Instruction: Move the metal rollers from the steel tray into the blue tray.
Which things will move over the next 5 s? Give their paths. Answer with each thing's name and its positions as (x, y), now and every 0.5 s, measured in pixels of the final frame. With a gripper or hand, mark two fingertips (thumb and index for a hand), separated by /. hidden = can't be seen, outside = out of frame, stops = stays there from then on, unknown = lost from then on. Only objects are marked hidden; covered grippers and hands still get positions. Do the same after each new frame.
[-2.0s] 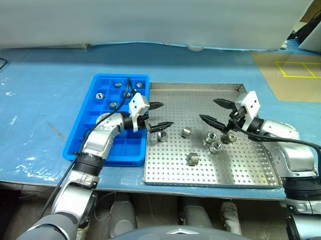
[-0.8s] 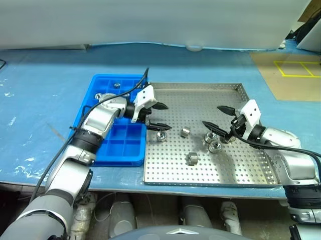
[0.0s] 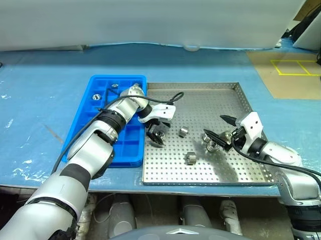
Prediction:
metal roller: (160, 136) (161, 122) (162, 106) (116, 101) (97, 106) (104, 113) hidden (86, 120) (87, 119) (100, 113) (117, 107)
metal roller: (183, 132) (183, 132) (183, 132) (193, 134) (198, 136) (196, 135) (188, 133) (181, 127) (168, 114) (131, 108) (104, 123)
metal roller: (191, 158) (191, 158) (191, 158) (199, 161) (203, 163) (201, 162) (195, 159) (188, 156) (190, 157) (199, 161) (211, 167)
metal roller: (208, 137) (208, 137) (208, 137) (218, 140) (223, 143) (221, 142) (214, 138) (204, 134) (206, 135) (218, 141) (226, 146)
metal roller: (213, 145) (213, 145) (213, 145) (222, 151) (227, 154) (225, 152) (218, 148) (209, 144) (211, 145) (222, 151) (229, 157)
metal roller: (226, 136) (226, 136) (226, 136) (235, 142) hidden (239, 144) (232, 139) (222, 133) (224, 135) (230, 139) hidden
left gripper: (171, 127)/(165, 145) (167, 117)/(165, 131) (165, 101)/(170, 109) (115, 97)/(124, 98) (94, 101)/(104, 102) (119, 99)/(136, 103) (166, 97)/(179, 111) (184, 113)/(192, 126) (169, 111)/(176, 118) (128, 108)/(141, 110) (99, 123)/(113, 122)
right gripper: (220, 116)/(203, 130) (207, 110)/(194, 126) (191, 101)/(182, 120) (171, 97)/(166, 117) (167, 96)/(163, 116) (181, 99)/(175, 119) (207, 106)/(196, 124) (222, 111)/(207, 127) (204, 104)/(193, 122) (167, 103)/(165, 123) (150, 107)/(152, 128)

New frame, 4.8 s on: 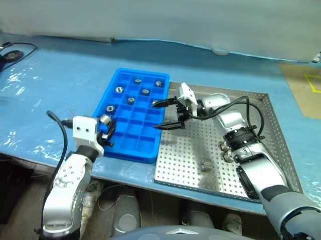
metal roller: (110, 109) (127, 104) (125, 105) (108, 111) (91, 117) (88, 119) (91, 118) (96, 115) (107, 110) hidden (97, 115)
metal roller: (105, 119) (102, 127) hidden (84, 146) (79, 150) (77, 152) (79, 150) (81, 149) hidden hidden (85, 147)
metal roller: (206, 165) (218, 171) (216, 167) (203, 162) (191, 157) (181, 144) (161, 116) (137, 96) (112, 109) hidden hidden
metal roller: (226, 146) hidden (236, 149) (222, 143) (209, 136) (207, 135) (209, 136) (214, 138) (223, 143) (225, 143) (218, 141)
metal roller: (229, 157) hidden (239, 160) (226, 153) (213, 145) (211, 144) (214, 145) (219, 148) (227, 153) (229, 154) (223, 150)
metal roller: hidden hidden hidden (232, 139) (226, 136) (224, 134) (227, 136) (230, 137) hidden hidden (232, 139)
left gripper: (100, 120)/(116, 119) (96, 127)/(109, 127) (107, 114)/(124, 117) (147, 106)/(160, 116) (183, 125)/(187, 141) (185, 133)/(186, 148) (161, 110)/(167, 119) (132, 96)/(144, 99) (106, 109)/(119, 111) (112, 109)/(128, 112) (149, 100)/(163, 110)
right gripper: (151, 106)/(153, 127) (148, 108)/(151, 130) (156, 106)/(157, 128) (181, 107)/(176, 128) (208, 116)/(198, 135) (210, 119)/(199, 137) (192, 110)/(185, 129) (174, 103)/(170, 123) (160, 106)/(160, 127) (163, 107)/(162, 128) (187, 108)/(180, 127)

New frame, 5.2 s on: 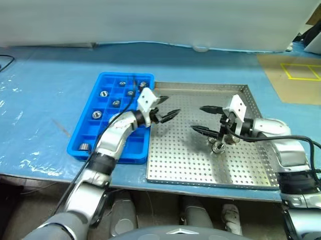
metal roller: (97, 115) (87, 119) (85, 121) (84, 122) (83, 123) (82, 125) (80, 126) (79, 128) (85, 124) (90, 121) (91, 120)
metal roller: (85, 147) (76, 154) (74, 156) (73, 158) (73, 159) (72, 161) (70, 162) (69, 164) (74, 160) (79, 156) (80, 155)
metal roller: hidden (101, 136) (99, 138) (98, 139) (98, 140) (96, 142) (95, 144) (94, 145) (99, 141) (103, 138) (104, 137)
metal roller: (214, 139) (206, 134) (204, 134) (203, 136) (202, 140) (198, 139) (191, 124) (184, 108) (183, 103) (186, 102) (194, 95)
metal roller: (218, 148) (210, 144) (209, 143) (209, 144) (208, 146) (205, 141) (198, 120) (191, 100) (187, 92) (183, 90) (165, 80)
metal roller: (232, 139) (224, 134) (222, 133) (221, 133) (220, 133) (218, 133) (218, 133) (218, 133) (223, 136) (228, 139) (228, 139)
left gripper: (169, 97)/(181, 110) (209, 113)/(214, 130) (211, 126)/(209, 145) (211, 133)/(206, 150) (209, 138)/(204, 151) (207, 138)/(204, 146) (199, 117)/(197, 124) (190, 96)/(191, 102) (184, 89)/(186, 95) (179, 86)/(181, 92) (161, 77)/(164, 82)
right gripper: (199, 108)/(190, 126) (216, 119)/(202, 135) (225, 128)/(210, 142) (231, 134)/(215, 147) (232, 133)/(216, 146) (231, 131)/(214, 144) (223, 124)/(208, 137) (215, 116)/(202, 130) (200, 107)/(188, 117) (191, 99)/(180, 105) (198, 93)/(188, 97)

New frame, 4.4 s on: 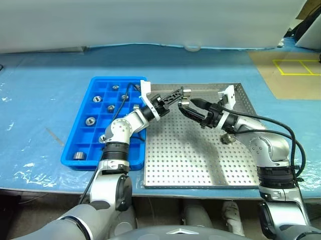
metal roller: (90, 121) (91, 121) (92, 120) (91, 120) hidden hidden hidden hidden hidden (102, 114) (111, 111)
metal roller: (103, 139) (104, 138) (105, 137) hidden hidden hidden hidden hidden hidden (113, 131) (121, 129)
metal roller: (184, 103) (193, 96) (201, 89) (192, 98) (176, 107) (170, 109) (170, 111) (170, 111) (157, 113) (142, 119) (142, 128)
metal roller: (186, 92) (168, 82) (151, 72) (143, 70) (135, 95) (128, 112) (128, 115) (129, 119) (129, 119) (131, 119) (139, 117)
left gripper: (183, 88)/(184, 94) (164, 79)/(167, 84) (146, 70)/(150, 75) (139, 69)/(143, 73) (131, 93)/(135, 98) (124, 110)/(129, 115) (123, 111)/(130, 115) (123, 109)/(135, 112) (126, 109)/(136, 117) (119, 125)/(128, 136) (119, 126)/(129, 137)
right gripper: (190, 100)/(179, 106) (197, 94)/(186, 99) (203, 88)/(194, 91) (193, 96)/(185, 100) (177, 104)/(169, 111) (172, 106)/(164, 114) (172, 107)/(164, 115) (171, 107)/(164, 115) (158, 109)/(152, 118) (141, 116)/(138, 125) (141, 116)/(139, 130)

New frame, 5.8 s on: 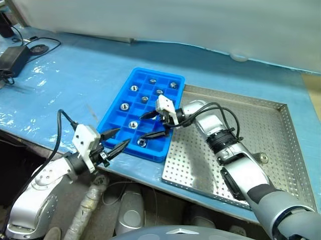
metal roller: (124, 106) (110, 112) (94, 117) (90, 119) (90, 119) (90, 119) (92, 118) (96, 117) (101, 115) (107, 112) (114, 109)
metal roller: (133, 125) hidden hidden hidden hidden hidden hidden hidden hidden (118, 130) (124, 127)
metal roller: (142, 143) (130, 146) (117, 150) (114, 152) (114, 152) (114, 152) (115, 151) (119, 150) (122, 149) (127, 147) (133, 145)
metal roller: (152, 116) (139, 117) (125, 120) (121, 121) (121, 121) (121, 121) (123, 120) (127, 119) (131, 119) (136, 118) (143, 116)
metal roller: (260, 158) (244, 149) (227, 139) (195, 97) hidden hidden (160, 155) (158, 149) (151, 130) (146, 118) (148, 127)
left gripper: (120, 128)/(131, 139) (139, 123)/(146, 134) (156, 119)/(162, 130) (161, 119)/(166, 131) (161, 120)/(166, 131) (160, 120)/(165, 132) (154, 121)/(159, 133) (141, 122)/(148, 134) (130, 124)/(139, 135) (119, 125)/(129, 135) (114, 127)/(125, 136)
right gripper: (139, 118)/(140, 137) (167, 113)/(162, 130) (194, 111)/(184, 126) (201, 112)/(191, 126) (202, 112)/(191, 127) (196, 116)/(186, 131) (178, 129)/(172, 146) (161, 136)/(159, 154) (153, 122)/(150, 136) (146, 113)/(143, 124) (147, 121)/(146, 133)
human hand: outside outside (225, 140)/(215, 134) (186, 121)/(181, 114) (162, 155)/(163, 146) (147, 160)/(152, 151) outside outside outside outside outside

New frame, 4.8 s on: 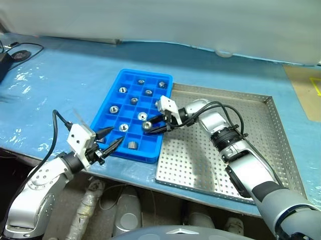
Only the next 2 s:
metal roller: (114, 109) (115, 109) (115, 109) (104, 113) (94, 116)
metal roller: (132, 145) (133, 145) (133, 145) (124, 147) (117, 149)
metal roller: (147, 126) (150, 130) (153, 130) (144, 131) (137, 131)
left gripper: (114, 127)/(124, 136) (115, 127)/(125, 136) (121, 122)/(130, 133) (135, 111)/(145, 123) (145, 101)/(160, 116)
right gripper: (146, 121)/(144, 132) (147, 119)/(149, 134) (151, 110)/(150, 129) (177, 104)/(169, 119) (201, 99)/(187, 110)

